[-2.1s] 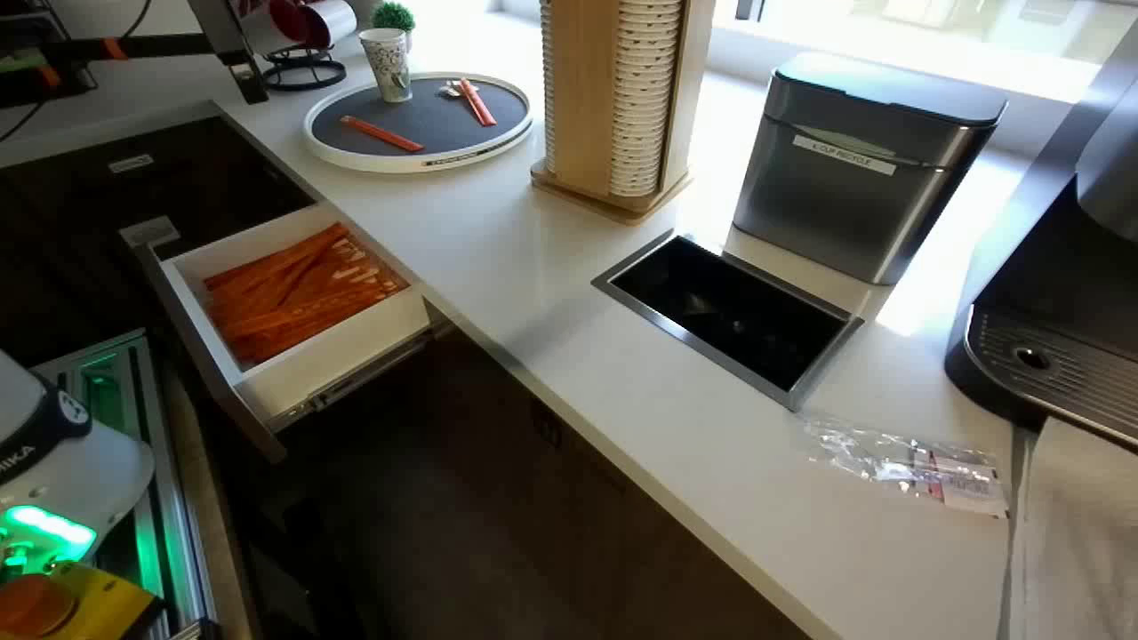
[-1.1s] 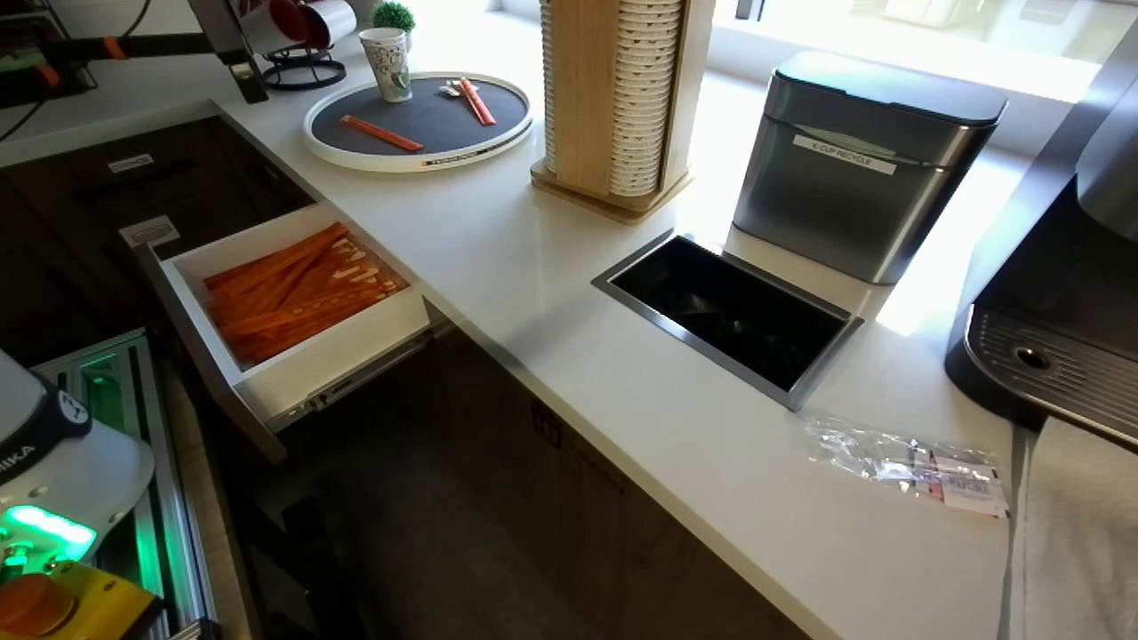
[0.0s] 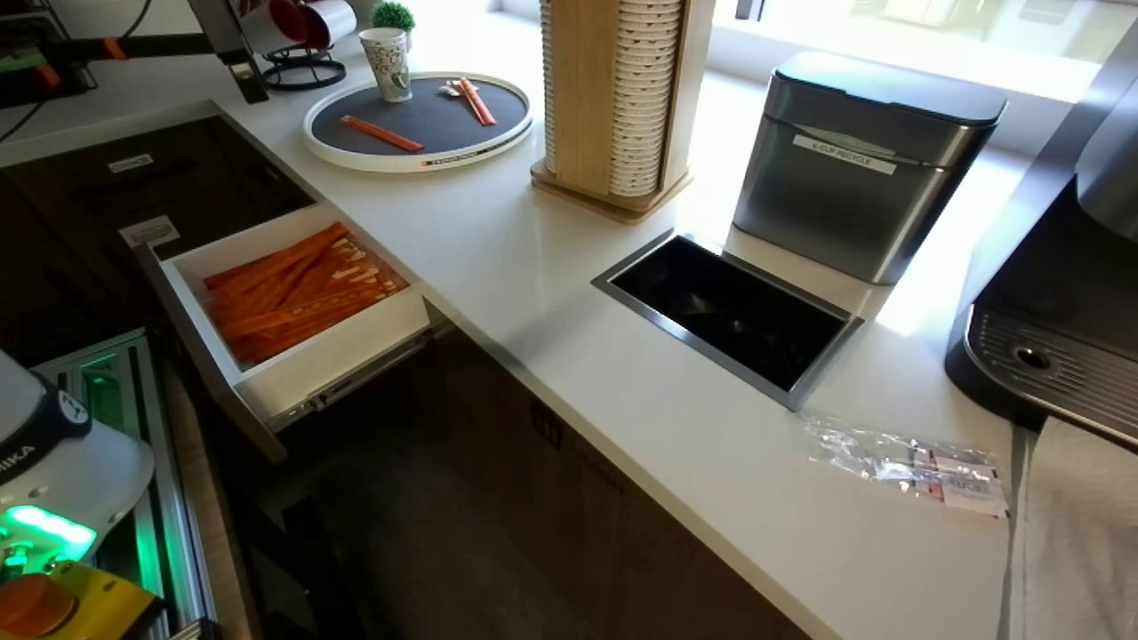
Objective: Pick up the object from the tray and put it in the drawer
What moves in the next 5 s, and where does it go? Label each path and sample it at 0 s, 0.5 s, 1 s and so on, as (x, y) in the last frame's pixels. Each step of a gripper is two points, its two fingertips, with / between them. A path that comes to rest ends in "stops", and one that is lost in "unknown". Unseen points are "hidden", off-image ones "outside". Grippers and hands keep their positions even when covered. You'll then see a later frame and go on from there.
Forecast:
gripper: (257, 103)/(259, 93) (333, 83)/(317, 66) (383, 44)/(341, 36) outside/(327, 7) outside outside outside outside outside/(310, 17) (360, 8)/(313, 38) (353, 22)/(310, 51)

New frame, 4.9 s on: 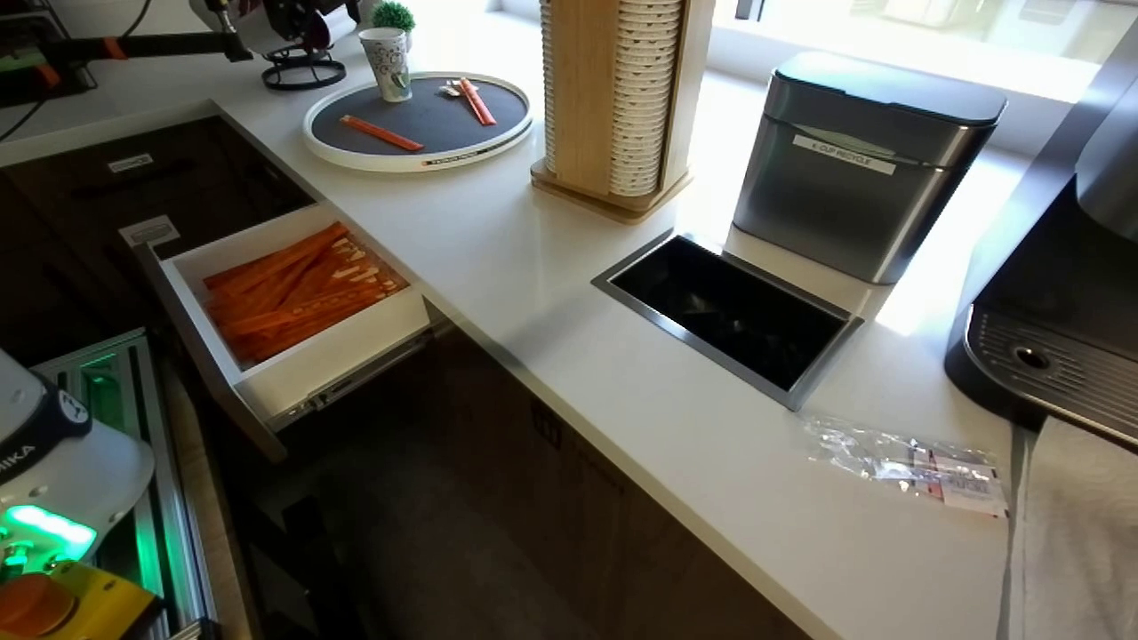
orange chopstick packet: (381, 133) (381, 133) (381, 133) (381, 133) (381, 133) (381, 133) (377, 131) (368, 120) (319, 123) (258, 139) (253, 139)
gripper: (355, 18)/(310, 48) (355, 56)/(315, 83) (371, 85)/(333, 112) (382, 102)/(350, 124) (389, 113)/(360, 131) (381, 127)/(374, 131) (373, 128)/(370, 130) (371, 115)/(370, 115) (329, 99)/(329, 99) (258, 131)/(258, 131) (259, 130)/(259, 130)

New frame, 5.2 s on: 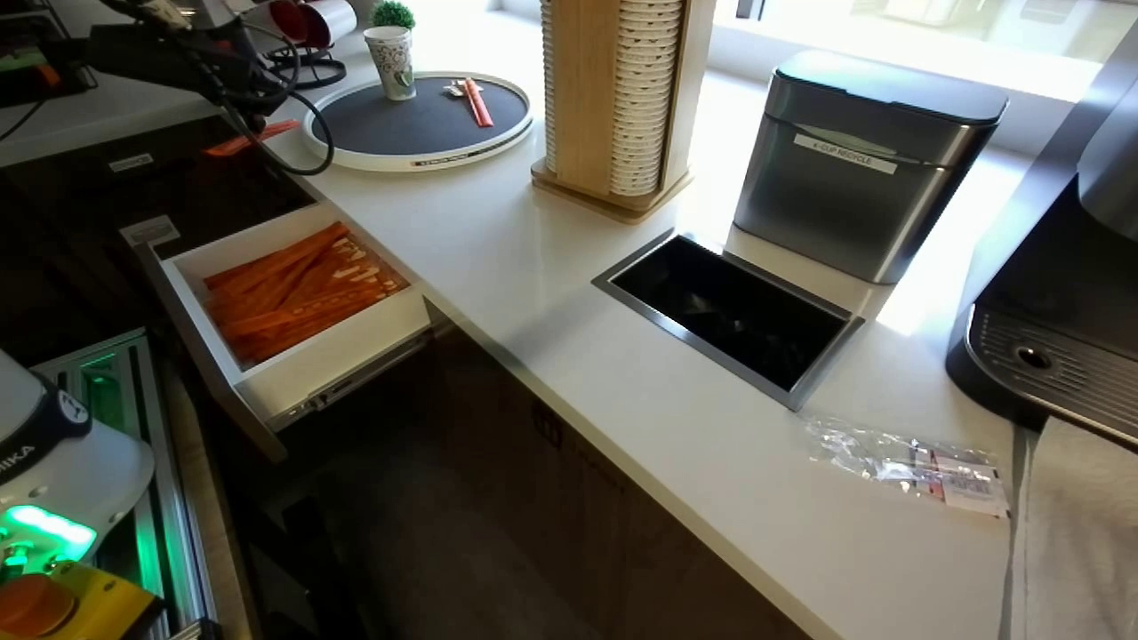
orange chopstick packet: (251, 139) (248, 158) (245, 183) (252, 222) (257, 237) (260, 247) (274, 276) (283, 294) stops
gripper: (259, 130)/(259, 130) (256, 132)/(255, 132) (258, 167)/(257, 167) (262, 213)/(262, 213) (265, 239)/(265, 239) (266, 238)/(266, 238) (245, 266)/(245, 266) (254, 279)/(254, 279) (261, 293)/(261, 292) (276, 303)/(276, 303) (290, 306)/(290, 306)

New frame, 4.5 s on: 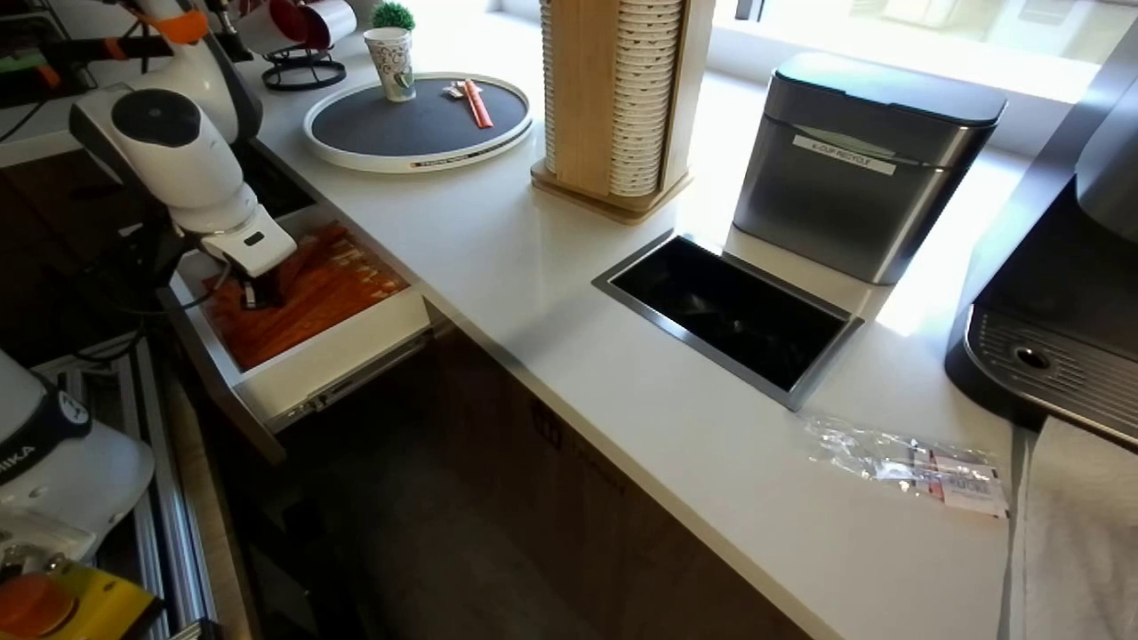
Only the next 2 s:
gripper: (278, 304)/(278, 304) (291, 306)/(291, 306) (290, 318)/(293, 300) (295, 309)/(291, 268) (296, 291)/(281, 253)

